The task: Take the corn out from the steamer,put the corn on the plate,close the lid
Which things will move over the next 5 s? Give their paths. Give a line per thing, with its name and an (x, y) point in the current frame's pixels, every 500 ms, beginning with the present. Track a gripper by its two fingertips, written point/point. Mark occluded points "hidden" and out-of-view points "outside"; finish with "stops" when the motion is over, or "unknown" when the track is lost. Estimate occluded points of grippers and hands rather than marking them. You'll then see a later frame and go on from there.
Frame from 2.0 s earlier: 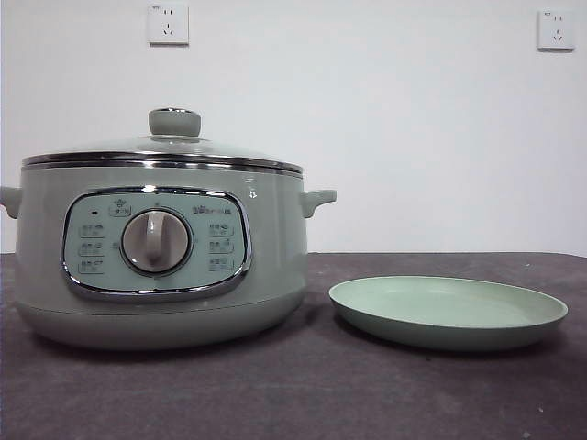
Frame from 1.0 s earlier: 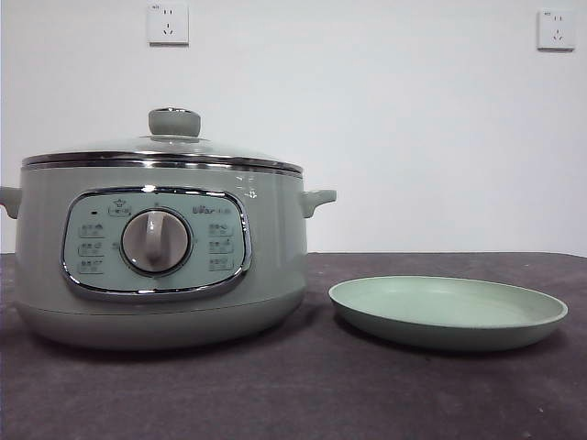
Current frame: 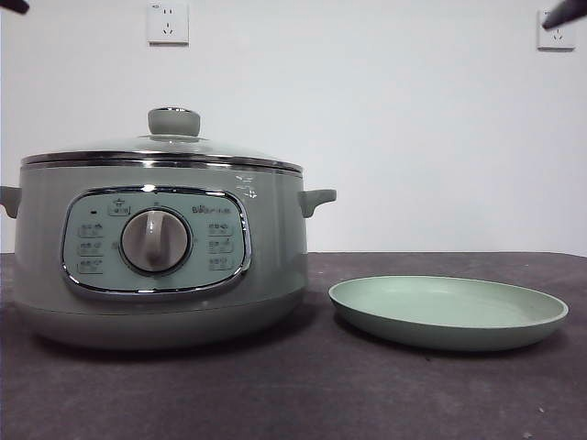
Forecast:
glass lid with knob: (163, 147) (163, 147) (163, 147) (163, 147) (159, 138) hidden hidden hidden hidden hidden (23, 4)
yellow corn cob: hidden hidden hidden hidden hidden hidden hidden hidden hidden (195, 156) (335, 53)
left gripper: (27, 12)/(29, 5) (85, 63)/(130, 33) (132, 113)/(194, 85) (150, 133)/(202, 122) (148, 123)/(195, 115) outside outside outside outside outside outside
right gripper: (542, 25)/(546, 29) (554, 43)/(558, 48) (559, 50)/(563, 56) (559, 50)/(563, 56) (532, 44)/(536, 50) (340, 52)/(389, 87) (176, 97)/(258, 135) (132, 194)/(209, 210) (143, 236)/(189, 239) (179, 161)/(216, 152) (317, 57)/(350, 39)

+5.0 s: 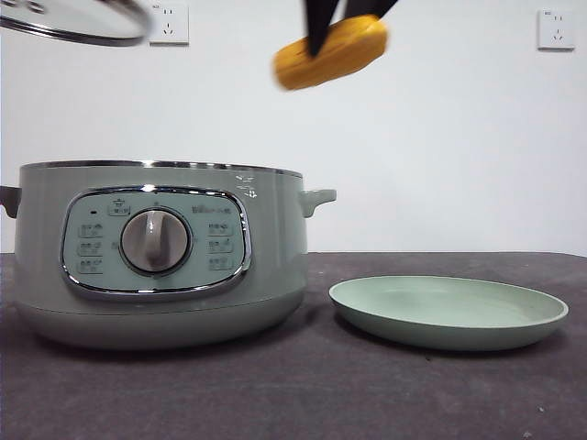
glass lid with knob: (20, 4) (83, 22) (87, 18) (89, 14) (93, 18) (122, 56) (153, 122) (166, 145) stops
yellow corn cob: (331, 52) (421, 67) (474, 180) (463, 278) (461, 301) stops
left gripper: outside outside outside outside outside (115, 31)/(163, 30) (147, 102)/(194, 100) (158, 132)/(205, 127) (143, 99)/(209, 80) outside (22, 55)/(30, 46)
right gripper: (314, 57)/(347, 38) (403, 74)/(438, 53) (455, 192)/(485, 170) (444, 288)/(478, 273) (433, 310)/(482, 296) (435, 211)/(485, 209) (465, 113)/(516, 118) (474, 92)/(527, 99) (470, 87)/(521, 94) outside (577, 26)/(581, 34)

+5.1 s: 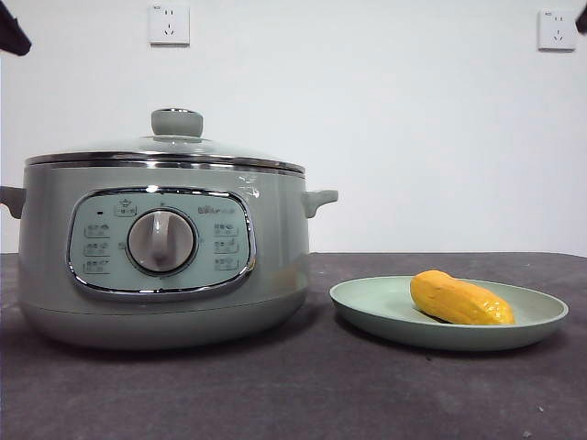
left gripper: (22, 55)/(30, 46) (8, 92)/(16, 82) outside outside outside outside outside outside outside outside outside

